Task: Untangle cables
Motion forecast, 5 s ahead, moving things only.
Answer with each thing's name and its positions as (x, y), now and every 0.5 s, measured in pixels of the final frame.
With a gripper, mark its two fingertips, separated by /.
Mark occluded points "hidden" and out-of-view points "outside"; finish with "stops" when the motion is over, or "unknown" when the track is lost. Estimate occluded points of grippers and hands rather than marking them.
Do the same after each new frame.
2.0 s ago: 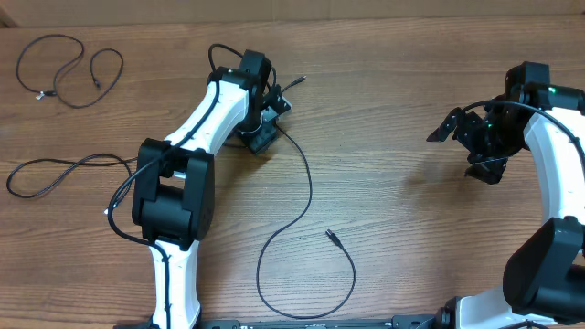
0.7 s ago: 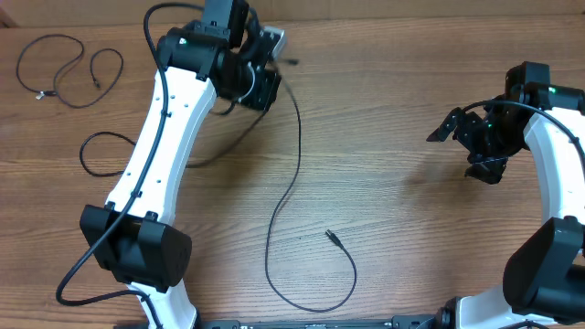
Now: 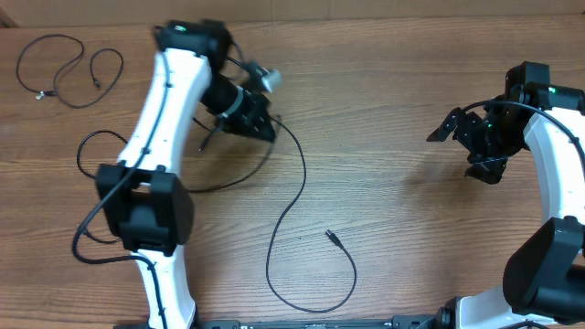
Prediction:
long thick black cable: (165, 166) (166, 165) (166, 164) (166, 164) (165, 164) (154, 164) (123, 164) (113, 173) (113, 176) (111, 176) (80, 168)
robot's left gripper: (270, 134)/(270, 134) (84, 131)/(84, 131) (182, 134)/(211, 122) (265, 135)/(297, 150) (253, 140)/(260, 142) (233, 110)/(234, 110) (100, 119)/(100, 118) (65, 162)/(77, 146) (97, 180)/(120, 154) (115, 157)/(126, 147) (59, 121)/(59, 121)

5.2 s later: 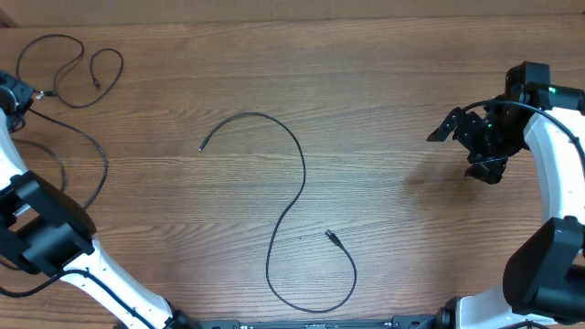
long thick black cable: (59, 163) (55, 166) (53, 169) (53, 170) (53, 172) (56, 163) (59, 154) stops
robot's left gripper: (19, 108)/(24, 102) (16, 187)/(35, 152) outside/(6, 239) outside/(2, 246) (4, 249)/(4, 248) (2, 204)/(2, 204) outside/(15, 155) (76, 100)/(97, 88) (105, 97)/(105, 97) (100, 100)/(100, 100) (75, 99)/(75, 99)

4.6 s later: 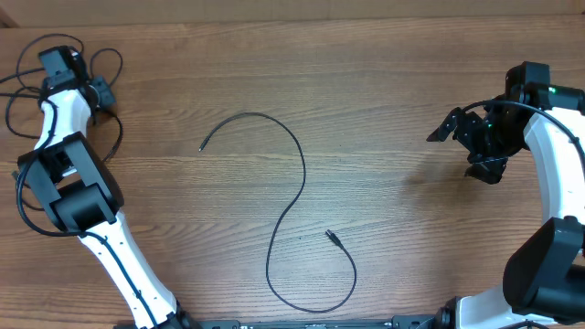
thin black USB cable: (286, 210) (286, 210) (286, 210) (286, 210) (286, 210) (286, 210) (286, 210) (286, 210) (286, 211) (288, 208) (302, 186)
robot's left gripper: (96, 101)/(96, 101) (76, 97)/(76, 97) (75, 97)/(75, 97) (108, 63)/(108, 63) (232, 107)/(250, 100) (284, 146)/(318, 149) (284, 186)/(315, 193) (279, 203)/(303, 210) (285, 203)/(305, 209) (291, 213)/(291, 213) (319, 143)/(319, 143)
robot's right gripper: (430, 141)/(464, 171) (430, 141)/(464, 170) (430, 141)/(464, 170) (430, 141)/(464, 170) (430, 141)/(464, 170) (432, 129)/(466, 158) stops

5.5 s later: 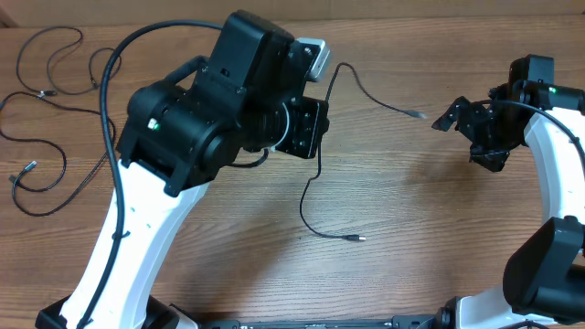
thin black USB cable: (338, 151) (289, 185) (253, 195) (214, 198) (161, 204) (126, 219) (86, 234) (80, 247) (84, 253) stops
robot's left gripper: (326, 127)/(327, 127) (272, 149)/(272, 148) (210, 138)/(210, 138) (165, 137)/(165, 137) (116, 197)/(116, 197) (39, 250)/(39, 249) outside outside (50, 197)/(75, 169) (71, 227)/(96, 199) (89, 231)/(102, 212)

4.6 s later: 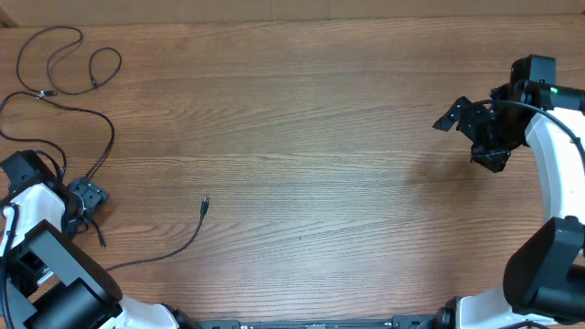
thin black USB cable: (84, 254) (85, 257) (87, 259) (88, 261) stops
robot's left gripper: (76, 228)/(99, 201) (96, 227)/(99, 223) (112, 267)/(112, 267) (95, 252)/(100, 234) (115, 215)/(142, 176) (177, 167)/(226, 160) (182, 170)/(231, 164) (175, 191)/(228, 197) (137, 261)/(195, 272) (147, 283)/(201, 288) (147, 283)/(202, 288)
robot's right gripper: (436, 128)/(470, 156) (436, 128)/(470, 156) (436, 128)/(470, 156) (436, 128)/(470, 156) (436, 128)/(470, 156) (421, 127)/(449, 157) (441, 147)/(481, 164) (475, 229)/(530, 243) (477, 223)/(532, 239) (477, 223)/(532, 239) (470, 238)/(524, 257)

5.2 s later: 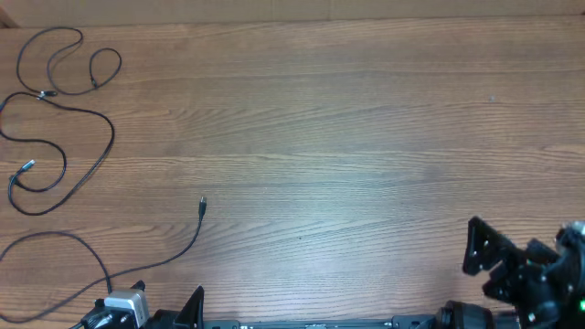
robot's left gripper: (147, 283)/(202, 288) (147, 283)/(202, 288) (147, 283)/(202, 288) (147, 283)/(202, 288) (147, 283)/(202, 288) (147, 283)/(202, 288) (147, 283)/(202, 288) (147, 277)/(201, 283) (156, 202)/(211, 212) (162, 188)/(215, 199) (148, 189)/(198, 187)
robot's right gripper: (474, 226)/(528, 245) (432, 191)/(481, 188) (419, 186)/(466, 177) (414, 188)/(459, 182) (415, 188)/(462, 181) stops

